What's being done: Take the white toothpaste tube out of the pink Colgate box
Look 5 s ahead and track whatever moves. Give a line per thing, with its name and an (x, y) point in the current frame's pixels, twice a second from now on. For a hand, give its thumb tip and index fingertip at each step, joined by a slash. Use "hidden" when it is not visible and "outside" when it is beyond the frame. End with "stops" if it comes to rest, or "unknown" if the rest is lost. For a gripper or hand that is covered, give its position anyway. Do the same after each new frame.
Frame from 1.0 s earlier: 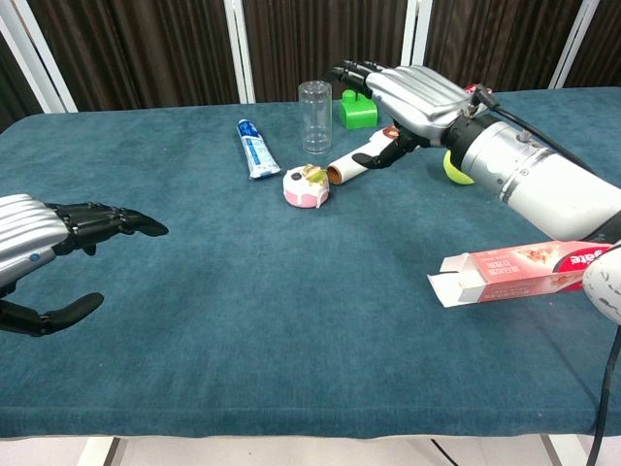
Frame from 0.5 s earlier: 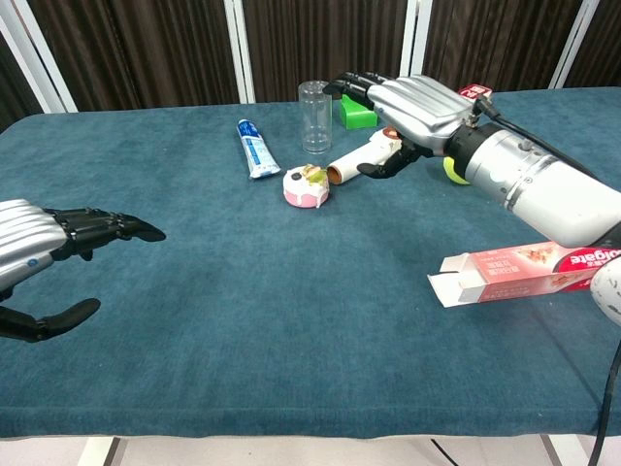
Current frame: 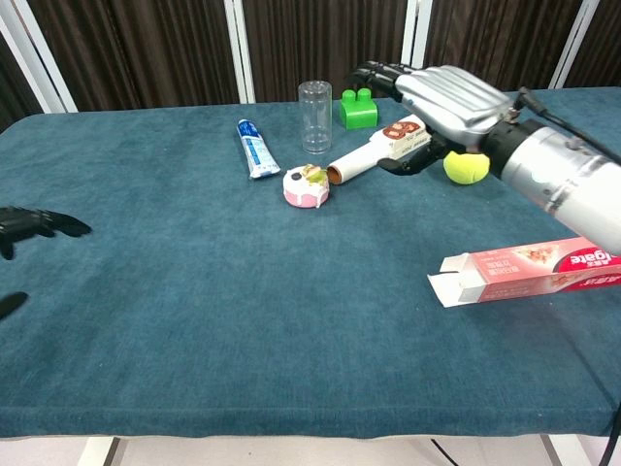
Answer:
pink Colgate box: (543, 269) (543, 269) (543, 269) (542, 268) (537, 253) (542, 196) (544, 180) (578, 144) (609, 145) (606, 291) (617, 300)
left robot hand: (26, 296)/(90, 230) (0, 241)/(7, 177) outside outside outside (0, 270)/(3, 203) (0, 277)/(12, 211) (0, 281)/(16, 215) stops
right robot hand: (379, 163)/(349, 78) (497, 196)/(453, 102) (596, 256)/(544, 170) (583, 288)/(537, 220) (564, 272)/(537, 228) (564, 215)/(547, 172) (597, 173)/(557, 127) (619, 136)/(607, 85) outside outside outside

